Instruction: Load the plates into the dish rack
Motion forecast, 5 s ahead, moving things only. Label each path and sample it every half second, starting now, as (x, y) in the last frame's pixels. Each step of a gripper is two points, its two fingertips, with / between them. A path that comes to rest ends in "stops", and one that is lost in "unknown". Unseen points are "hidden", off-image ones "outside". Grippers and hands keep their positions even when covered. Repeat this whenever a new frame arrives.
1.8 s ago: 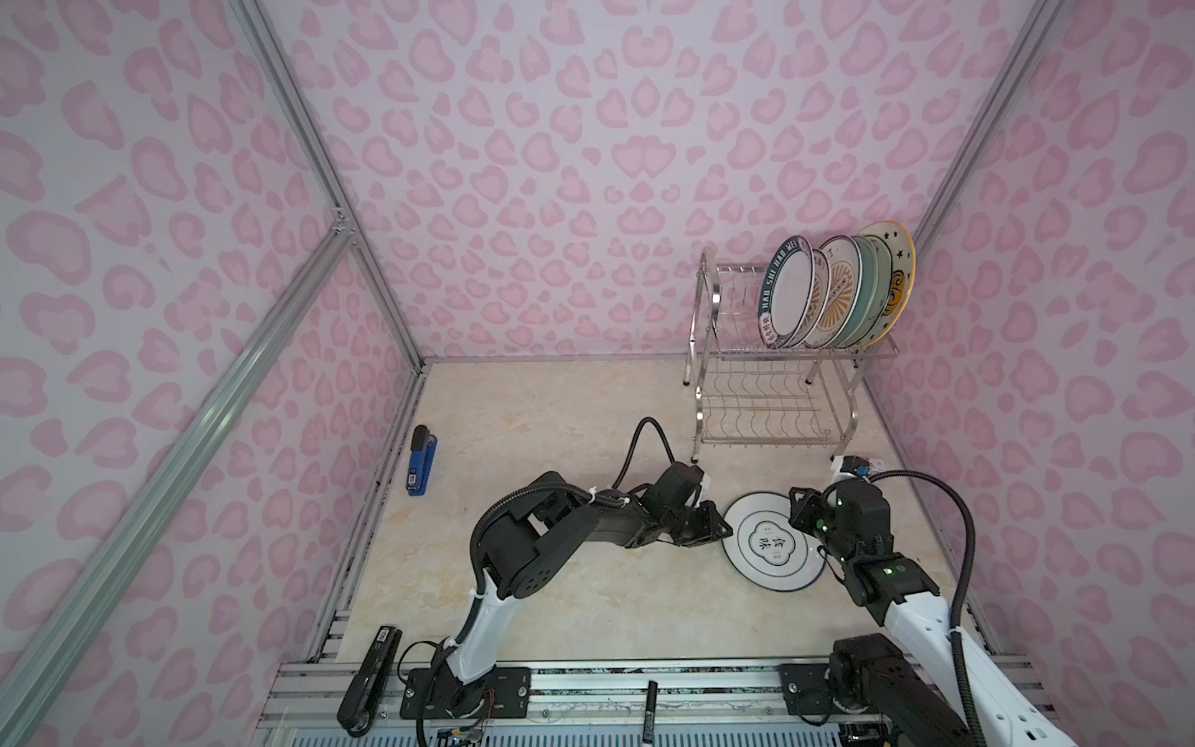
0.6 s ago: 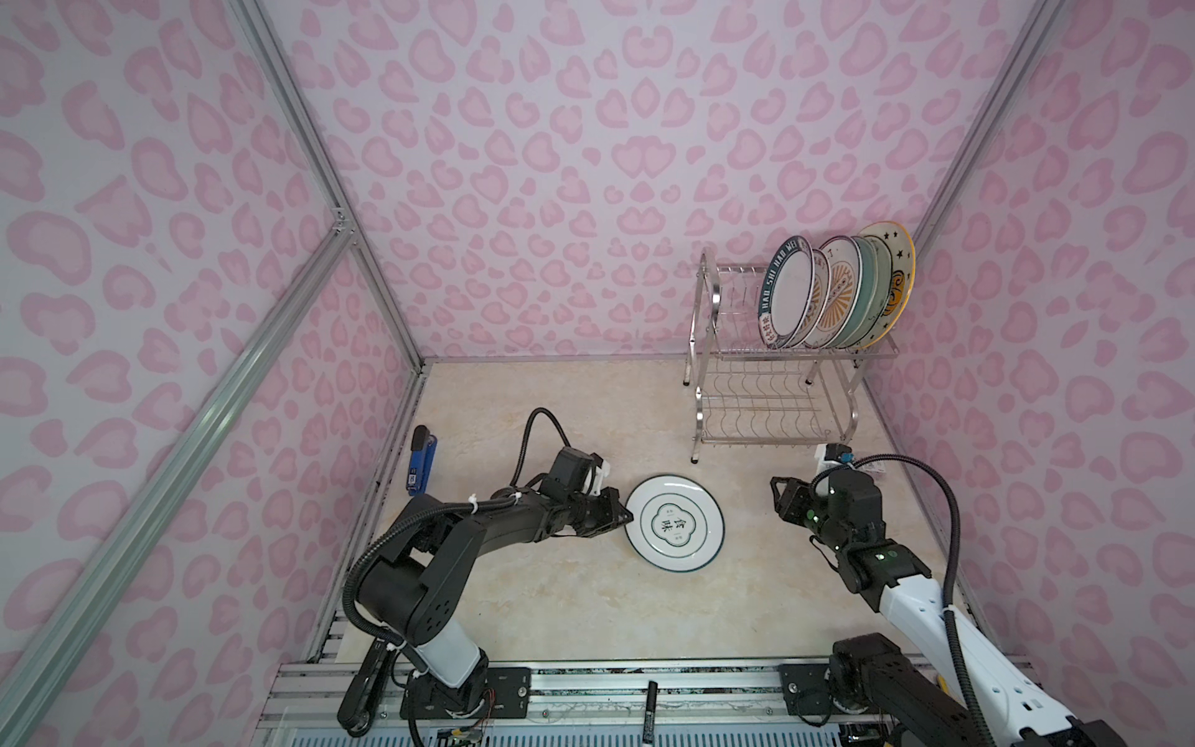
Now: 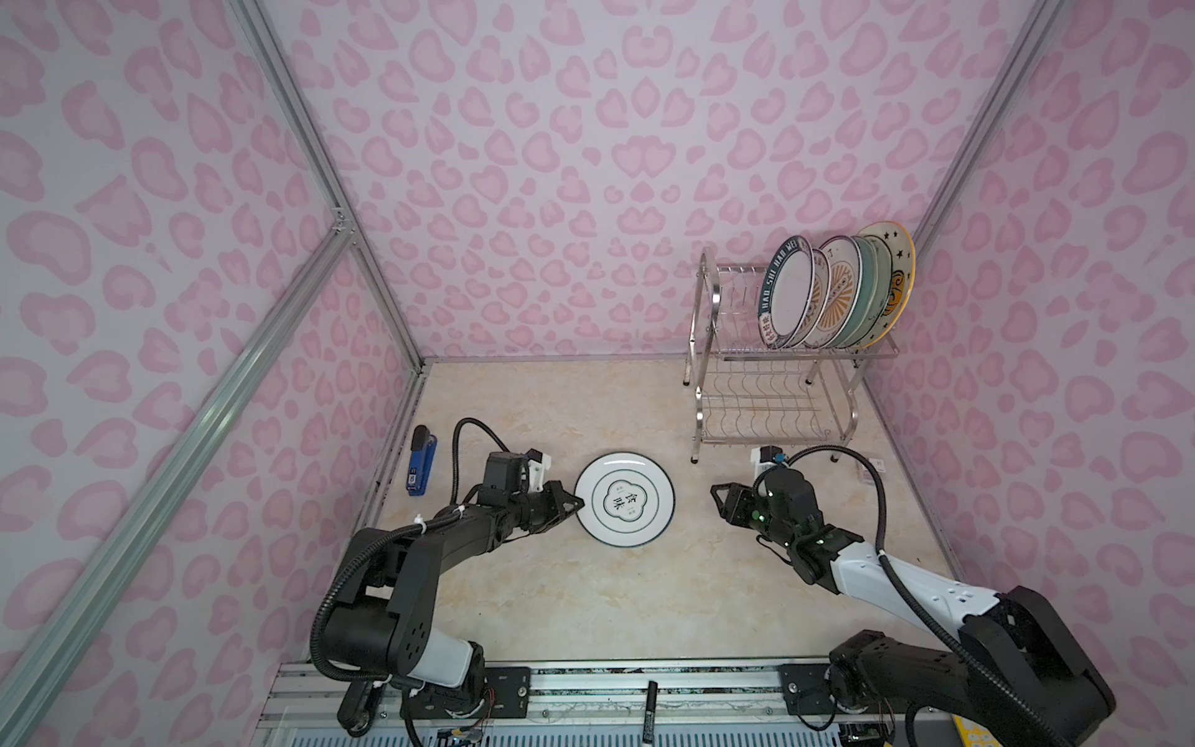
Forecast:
white plate with dark rim: (624, 499) (618, 489) (616, 486) (612, 487) (609, 497) (609, 493) (609, 481) (608, 472) (612, 463) (628, 446) (644, 428)
robot's left gripper: (582, 504)/(583, 503) (576, 500)/(577, 499) (575, 497)/(576, 496) (570, 499)/(573, 497) (565, 498)/(577, 490) (572, 491)/(573, 491) (570, 478)/(572, 477) (569, 471)/(570, 470) (565, 470)/(575, 466) (557, 471)/(571, 466) (551, 471)/(566, 466)
robot's right gripper: (713, 488)/(731, 493) (661, 487)/(679, 491) (647, 488)/(653, 489) (645, 482)/(647, 482) (641, 487)/(643, 487) (640, 485)/(642, 485) (634, 482)/(639, 483) (632, 480)/(634, 481) (629, 477)/(630, 478) (656, 457)/(658, 458) (673, 439)/(674, 439)

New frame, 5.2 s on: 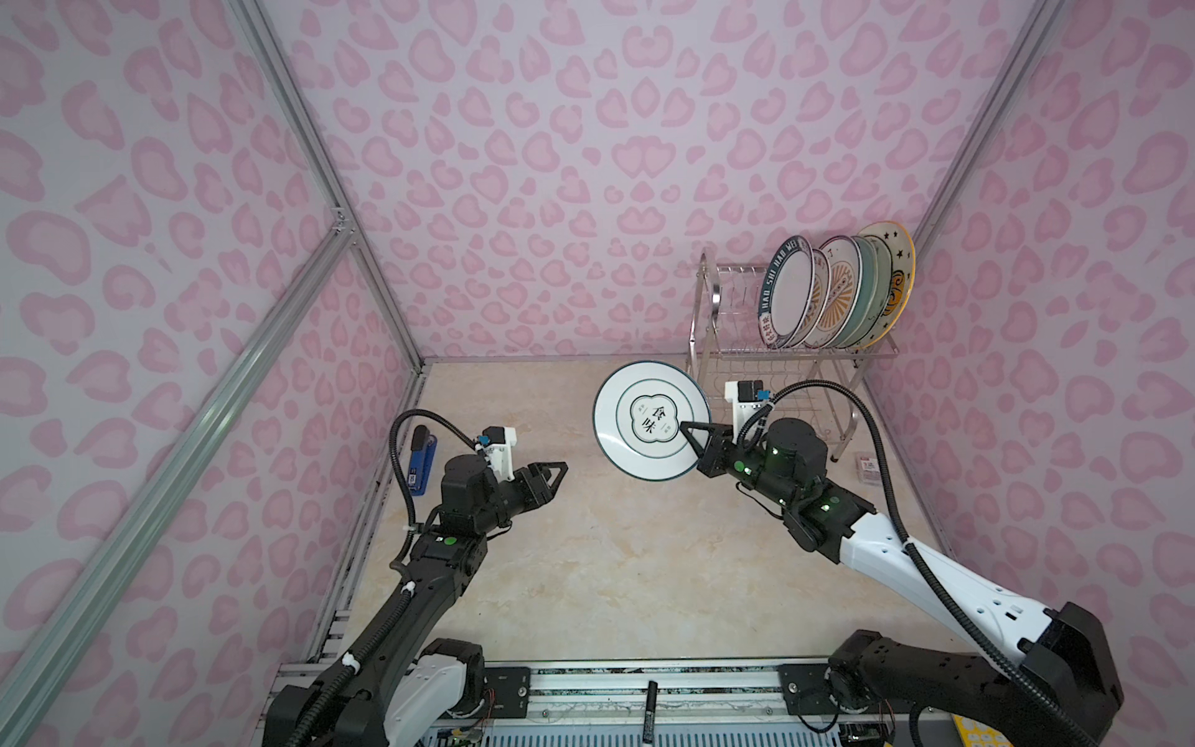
white plate with dark rim: (652, 420) (695, 377) (727, 338) (742, 306) (757, 273) (763, 262) (756, 281) (751, 282) (747, 277) (748, 280) (746, 288)
robot's left gripper: (551, 472)/(566, 466) (555, 473)/(570, 467) (561, 472)/(576, 466) (564, 472)/(579, 467) (562, 476)/(577, 472) (562, 483)/(577, 479) (562, 487)/(576, 483) stops
robot's right gripper: (683, 424)/(685, 424) (732, 383)/(735, 383) (760, 349)/(763, 349) (796, 278)/(800, 278) (802, 254)/(806, 254) (782, 275)/(786, 275) (777, 296)/(780, 296) (770, 293)/(774, 293) (768, 287)/(772, 287) (768, 289)/(772, 289) (765, 298)/(768, 298)

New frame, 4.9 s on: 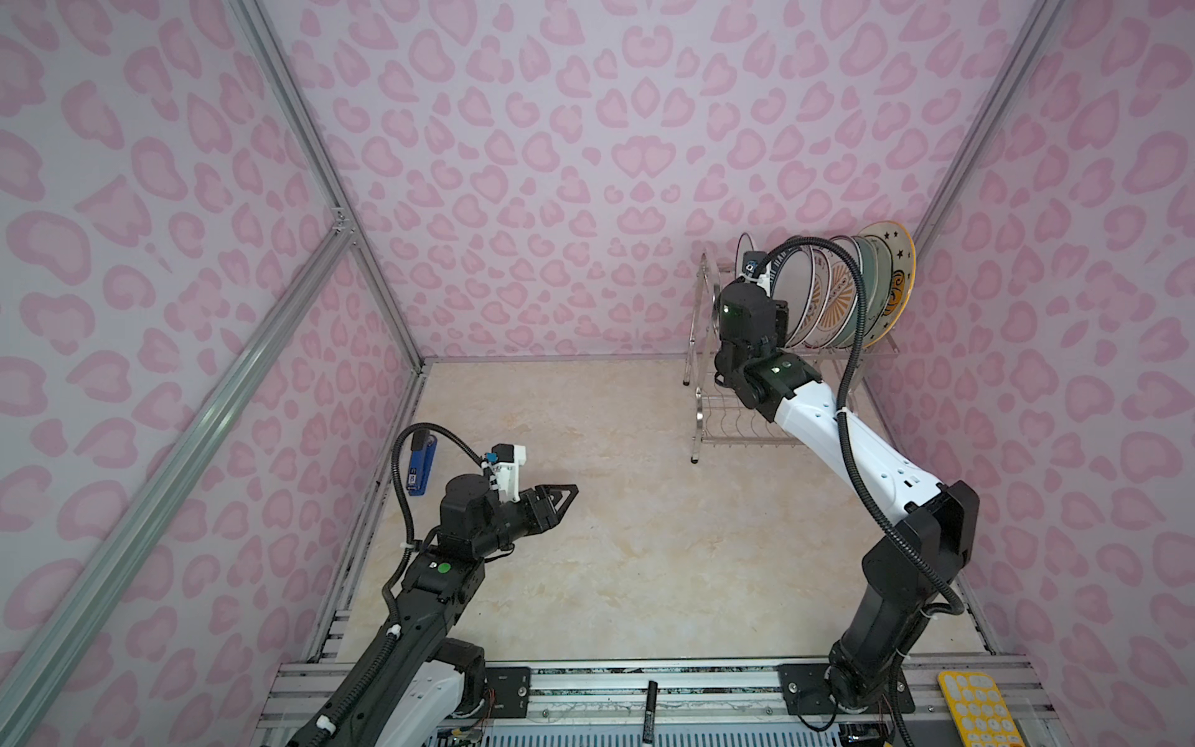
robot's left gripper: (562, 493)/(576, 489) (562, 494)/(577, 489) (562, 494)/(577, 490) (563, 495)/(578, 490) (563, 494)/(578, 489) (562, 490)/(579, 484) (550, 469)/(581, 462) (530, 455)/(568, 447) (512, 424)/(556, 417) (491, 425)/(538, 415) (453, 440)/(503, 427)
robot's right gripper: (765, 296)/(768, 296) (768, 297)/(772, 298) (764, 300)/(773, 300) (758, 297)/(785, 299) (756, 293)/(798, 296) (752, 290)/(812, 296) (769, 292)/(837, 299) (791, 316)/(862, 322) (832, 348)/(908, 356) (859, 376)/(938, 390) (825, 411)/(892, 420)

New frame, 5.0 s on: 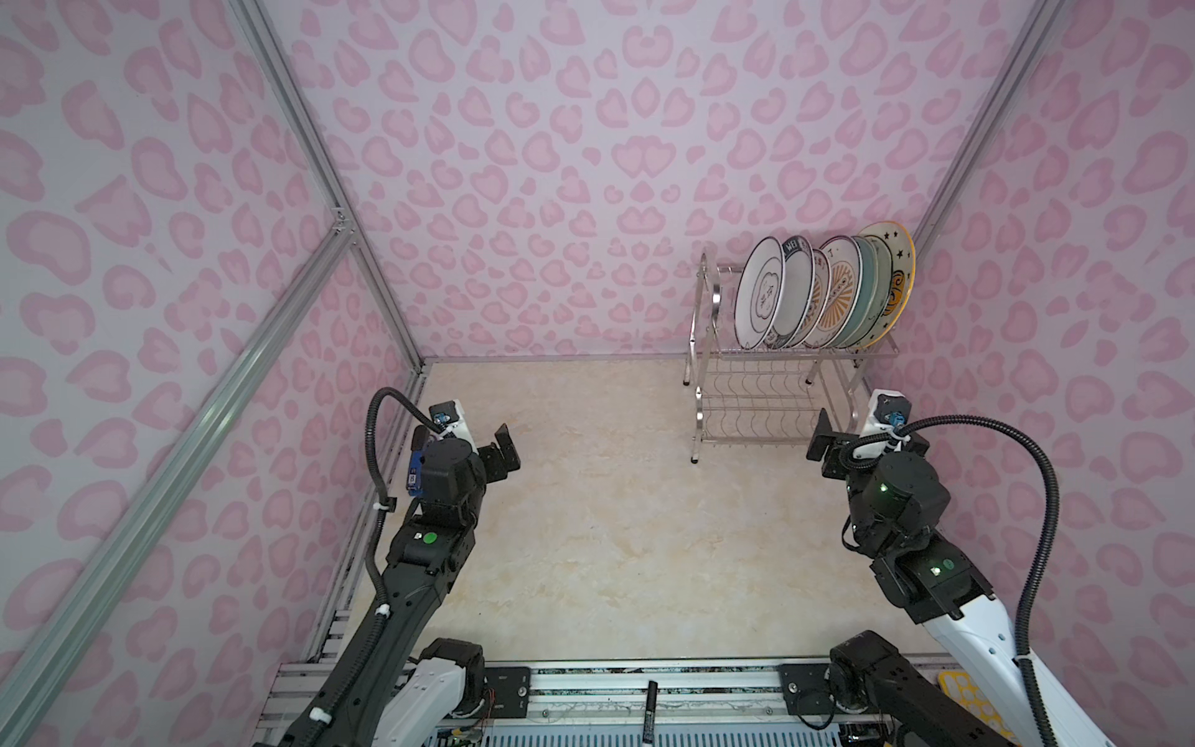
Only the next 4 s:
robot's left gripper: (453, 440)/(503, 427) (441, 474)/(489, 462) (453, 459)/(498, 452) stops
robot's right gripper: (825, 411)/(892, 420) (837, 430)/(897, 445) (839, 434)/(896, 449) (832, 442)/(886, 457) (813, 457)/(864, 468) (794, 462)/(843, 469) (791, 450)/(839, 456) stops

